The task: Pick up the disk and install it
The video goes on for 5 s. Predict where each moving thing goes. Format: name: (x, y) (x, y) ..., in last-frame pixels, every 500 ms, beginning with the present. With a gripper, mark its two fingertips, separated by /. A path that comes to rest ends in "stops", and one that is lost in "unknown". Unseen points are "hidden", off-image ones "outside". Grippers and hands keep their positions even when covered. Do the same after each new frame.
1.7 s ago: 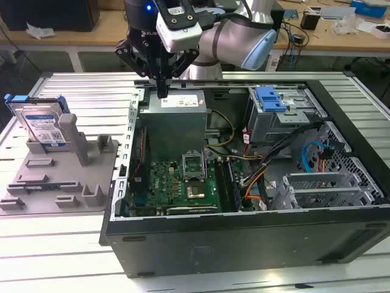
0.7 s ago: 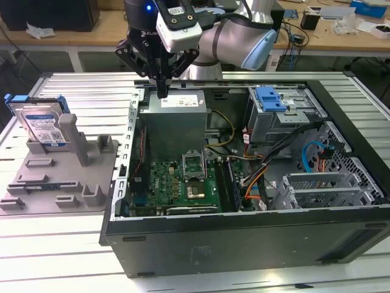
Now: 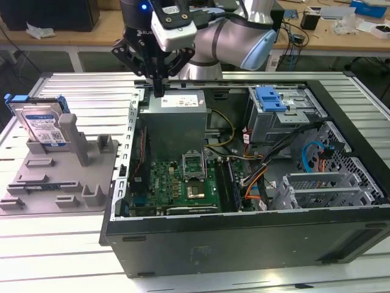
gripper: (161, 94)/(161, 94) (147, 90)/(147, 90) (135, 87)/(134, 87) (124, 85)/(124, 85) (113, 82)/(113, 82) (104, 80)/(103, 80) (92, 78)/(91, 78) (81, 76)/(81, 76) (71, 74)/(71, 74) (57, 72)/(57, 71) (47, 69)/(47, 69)

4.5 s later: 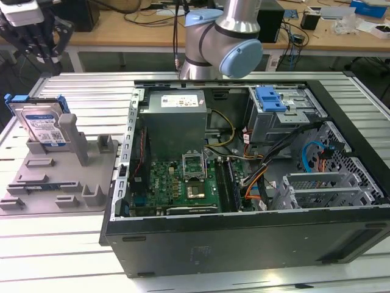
gripper: (57, 72)/(57, 71) (47, 69)/(47, 69) (37, 67)/(37, 67) (33, 67)/(33, 67) (32, 67)/(32, 67) (31, 67)/(31, 67) (30, 67)/(30, 67) (29, 67)/(29, 67) (28, 67)/(28, 67) (27, 67)/(27, 67) (25, 68)/(25, 68)

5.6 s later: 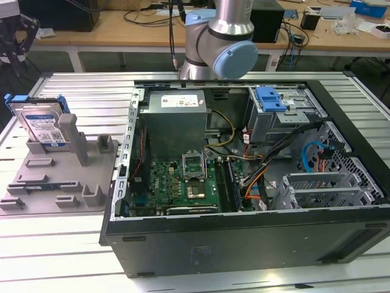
gripper: (23, 70)/(23, 70) (26, 71)/(19, 72) (31, 71)/(12, 74) (30, 72)/(11, 75) (30, 72)/(12, 76) (31, 72)/(13, 77) (31, 72)/(14, 78) (31, 73)/(15, 79) (31, 74)/(15, 80) stops

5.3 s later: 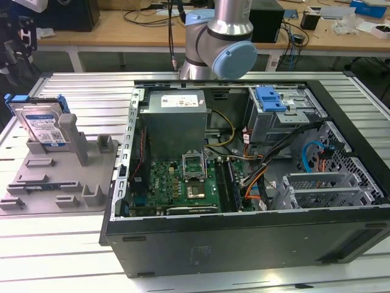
gripper: (31, 74)/(17, 81) (31, 74)/(18, 81) (30, 74)/(19, 81) (29, 74)/(19, 82) (26, 74)/(17, 82) (23, 74)/(14, 82) (23, 74)/(14, 82) (20, 75)/(11, 83) stops

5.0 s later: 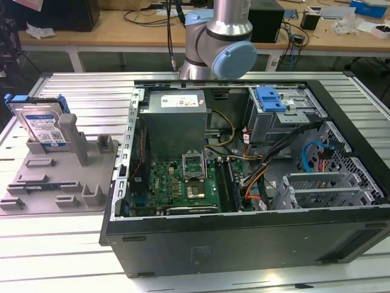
gripper: (18, 77)/(11, 85) (18, 77)/(11, 85) (19, 77)/(11, 86) (19, 79)/(12, 87) (20, 81)/(13, 89) (21, 82)/(14, 90) (22, 83)/(14, 91) (22, 85)/(15, 93) (22, 86)/(15, 94) stops

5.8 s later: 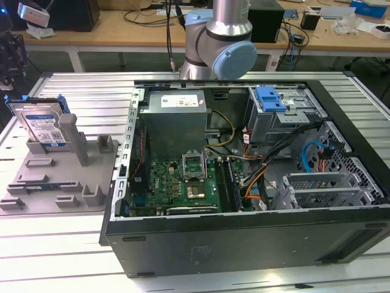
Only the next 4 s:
gripper: (24, 89)/(18, 97) (25, 90)/(18, 98) (26, 91)/(19, 99) (27, 92)/(20, 100) (27, 93)/(20, 101) (28, 94)/(21, 102) (28, 95)/(21, 103) stops

